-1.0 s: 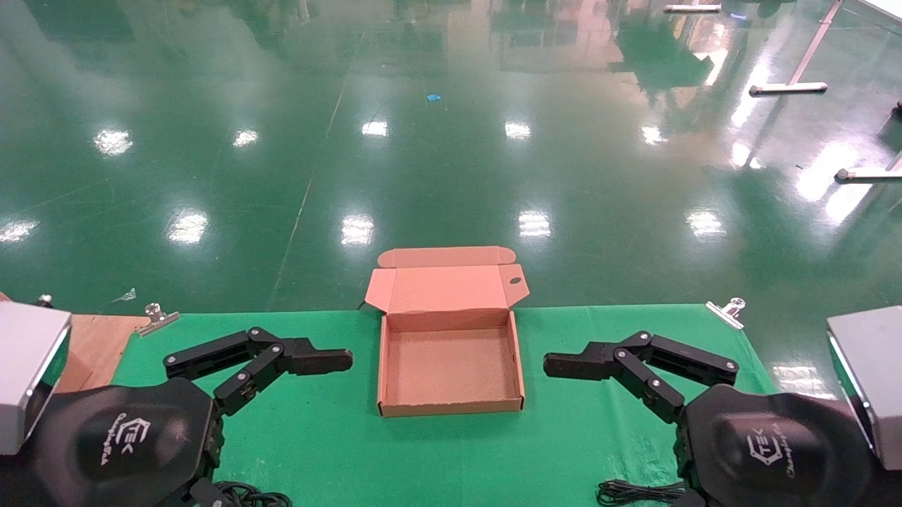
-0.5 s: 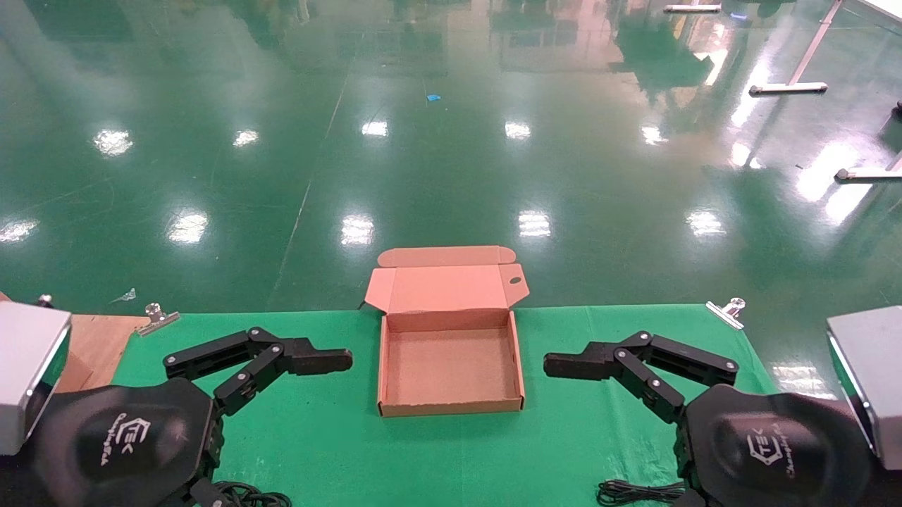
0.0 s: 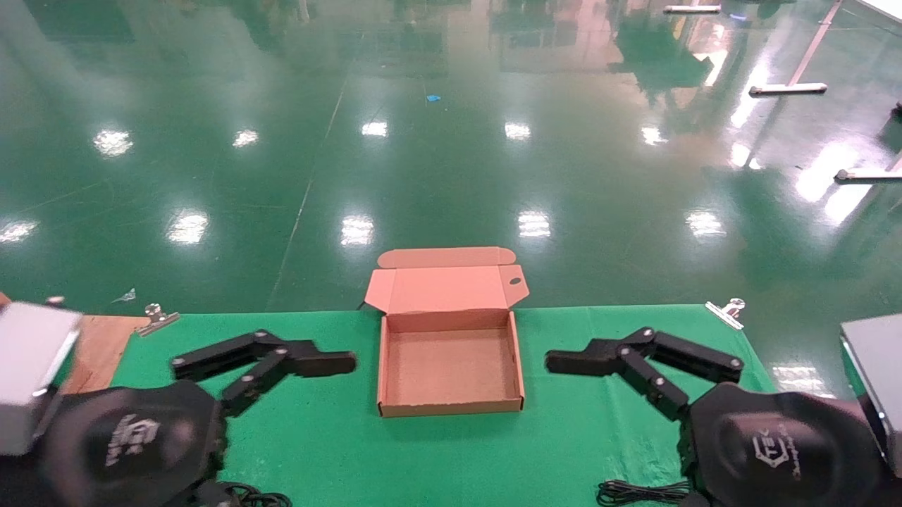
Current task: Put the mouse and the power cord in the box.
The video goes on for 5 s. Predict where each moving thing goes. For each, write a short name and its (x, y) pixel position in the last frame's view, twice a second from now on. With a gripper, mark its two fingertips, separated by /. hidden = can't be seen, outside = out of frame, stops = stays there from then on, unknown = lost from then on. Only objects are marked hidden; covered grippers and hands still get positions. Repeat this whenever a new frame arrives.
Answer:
black bundled power cord: (242, 499) (242, 499) (242, 499) (242, 499) (243, 498) (245, 497) (252, 482) (267, 445) (283, 407) (350, 272) (408, 279)
black wired mouse: (644, 497) (644, 497) (644, 497) (644, 497) (644, 497) (643, 497) (644, 484) (646, 452) (648, 419) (525, 263) (518, 287)
robot's left gripper: (357, 498)/(357, 377) outside/(323, 427) outside/(263, 446) outside/(245, 451) outside/(238, 453) outside/(242, 456) outside/(246, 480) (246, 504)/(249, 489) (274, 424)/(277, 411) (338, 287)/(341, 273) (401, 267)/(404, 254)
robot's right gripper: outside/(559, 419) outside/(597, 472) outside/(630, 468) outside/(624, 466) outside/(627, 453) outside/(631, 465) outside/(635, 490) outside/(639, 504) (613, 410)/(612, 407) (555, 262)/(554, 258) (528, 240)/(527, 237)

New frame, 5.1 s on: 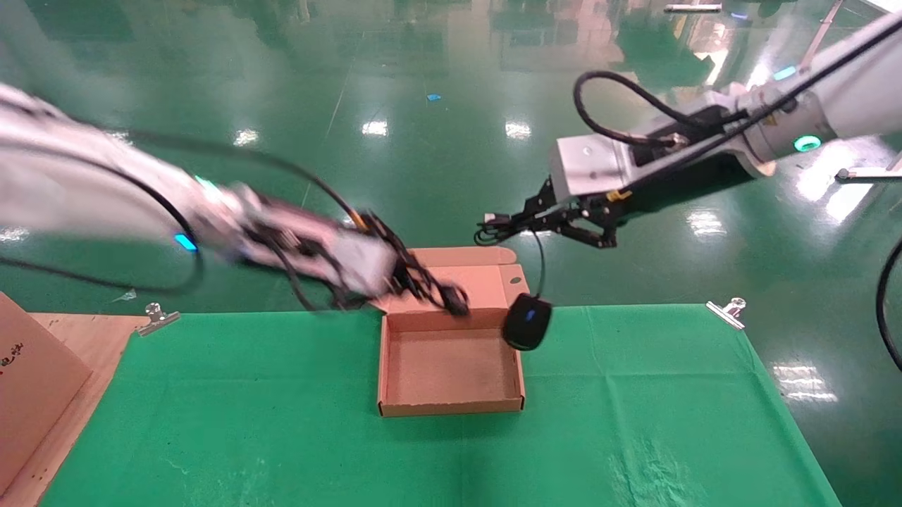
black bundled power cord: (419, 286) (439, 319) (456, 350) (457, 372) stops
black wired mouse: (521, 299) (540, 329) (552, 357) (535, 367) (504, 348) (473, 329) (469, 335) (471, 358) stops
robot's left gripper: (415, 273)/(419, 261) (438, 315)/(441, 304) (452, 341)/(455, 331) (448, 336)/(450, 318) (396, 326)/(392, 287) (344, 337)/(335, 285) (336, 343)/(326, 290) (345, 341)/(332, 286) (363, 331)/(343, 273) (367, 336)/(345, 269) (359, 384)/(343, 296)
robot's right gripper: (530, 248)/(529, 245) (547, 291)/(547, 288) (558, 318)/(557, 314) (532, 310)/(531, 306) (489, 291)/(488, 287) (461, 291)/(460, 288) (455, 311)/(454, 305) (454, 325)/(451, 302) (449, 358)/(454, 308) (464, 383)/(479, 315) (505, 431)/(518, 342)

